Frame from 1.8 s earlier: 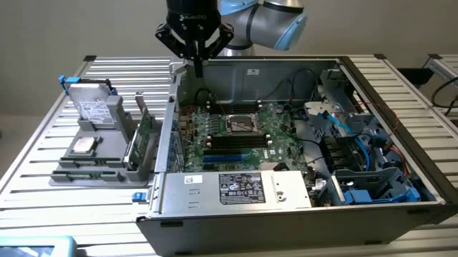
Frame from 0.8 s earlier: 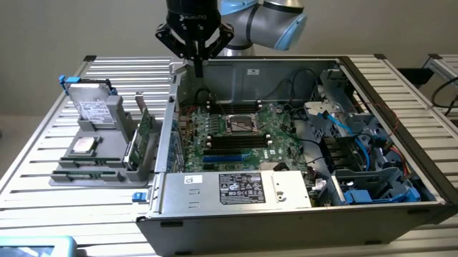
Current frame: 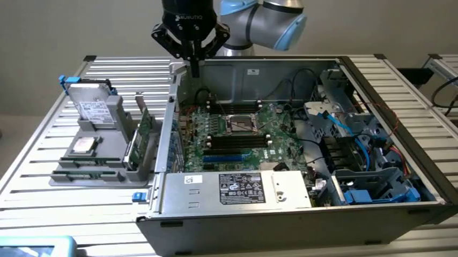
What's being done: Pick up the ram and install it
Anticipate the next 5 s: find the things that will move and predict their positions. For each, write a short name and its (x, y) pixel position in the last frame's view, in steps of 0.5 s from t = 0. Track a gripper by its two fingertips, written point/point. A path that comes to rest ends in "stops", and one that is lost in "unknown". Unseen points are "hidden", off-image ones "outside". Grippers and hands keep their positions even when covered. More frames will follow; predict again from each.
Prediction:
gripper: (194, 75)/(194, 75) (186, 75)/(185, 75) (174, 76)/(174, 76) (164, 79)/(164, 79) (154, 82)/(154, 82) (147, 85)/(146, 85) (140, 89)/(140, 89) (135, 93)/(134, 93) (126, 97)/(126, 97) (118, 102)/(118, 102) (111, 106)/(111, 106)

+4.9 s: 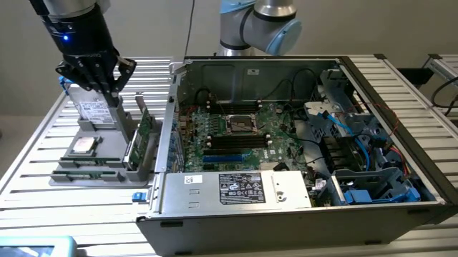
gripper: (113, 105)/(112, 105) (106, 111)/(105, 111) (99, 116)/(99, 116) (92, 120)/(91, 120) (86, 123)/(85, 123) (79, 124)/(79, 124) (74, 125)/(74, 125) (69, 126)/(68, 126) (65, 126)/(65, 126) stops

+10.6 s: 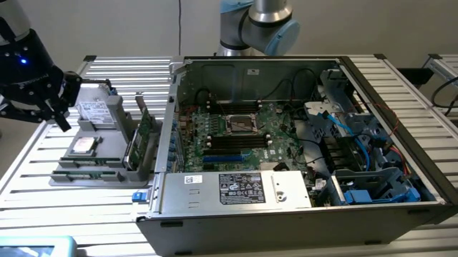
gripper: (65, 128)/(65, 129) (65, 129)/(65, 129) (65, 129)/(65, 129) (66, 129)/(65, 129) (66, 129)/(65, 129) (66, 129)/(66, 130) (66, 129)/(66, 130) (66, 129)/(66, 130) (67, 128)/(65, 131) (71, 127)/(63, 137) (73, 130)/(66, 141)

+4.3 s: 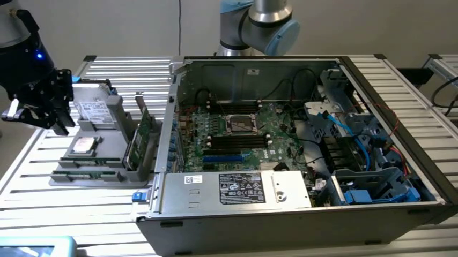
gripper: (69, 128)/(64, 134) (72, 129)/(65, 139) (73, 132)/(67, 143) (74, 137)/(67, 148) (75, 141)/(69, 152) (78, 144)/(72, 155) (82, 147)/(77, 158) (84, 150)/(79, 161) (85, 154)/(80, 164) (87, 157)/(82, 167) (88, 160)/(84, 171)

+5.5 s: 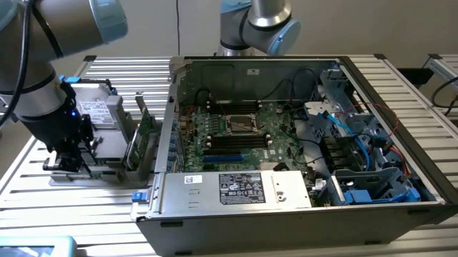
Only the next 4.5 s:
green RAM stick: (87, 176) (87, 176) (87, 176) (87, 176) (87, 176) (87, 176) (87, 174) (83, 170) (78, 164) (73, 158)
gripper: (90, 163)/(86, 174) (92, 165)/(87, 176) (93, 166)/(88, 177) (93, 167)/(89, 178) (94, 168)/(90, 179) (95, 170)/(91, 179) (92, 173)/(91, 174) (87, 168)/(87, 169) (83, 161)/(82, 163) (78, 155)/(77, 156)

